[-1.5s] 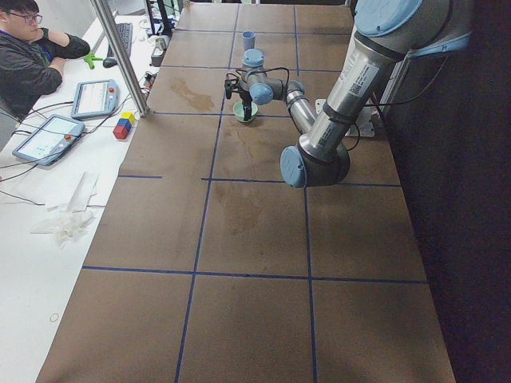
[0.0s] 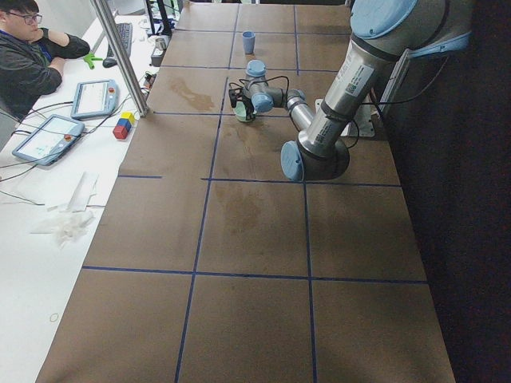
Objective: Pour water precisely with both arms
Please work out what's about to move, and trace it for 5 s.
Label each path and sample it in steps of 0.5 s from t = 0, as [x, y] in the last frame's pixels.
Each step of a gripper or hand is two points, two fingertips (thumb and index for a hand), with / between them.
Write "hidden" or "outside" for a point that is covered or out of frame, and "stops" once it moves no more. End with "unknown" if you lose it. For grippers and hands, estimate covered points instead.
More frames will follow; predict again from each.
light green bowl: [245, 112] [236, 115] [228, 118] [222, 120] hidden hidden hidden hidden hidden hidden hidden
hand on the left: [48, 35]/[43, 32] [48, 35]/[43, 32] [48, 35]/[43, 32] [44, 34]/[40, 33] [33, 32]/[31, 36] [22, 30]/[21, 38] [22, 32]/[20, 40] stops
robot's left gripper: [249, 121]/[249, 120] [246, 118]/[246, 118] [235, 121]/[235, 120] [220, 148]/[220, 148] [214, 189]/[215, 188] [221, 224]/[221, 224] [219, 231]/[219, 230] [225, 226]/[225, 225] [226, 227]/[227, 223] [225, 233]/[227, 214] [218, 240]/[224, 218]

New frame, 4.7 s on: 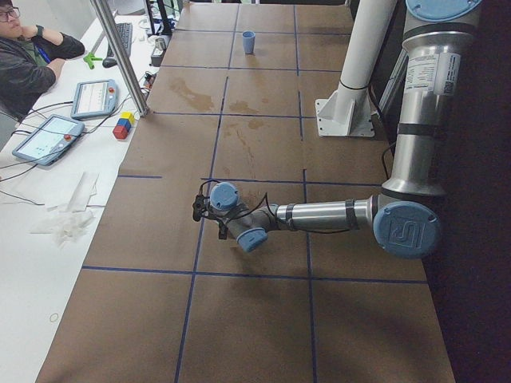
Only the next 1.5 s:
robot's left gripper: [224, 233]/[228, 212] [212, 244]/[220, 222] [207, 257]/[217, 231] [216, 263]/[223, 236]

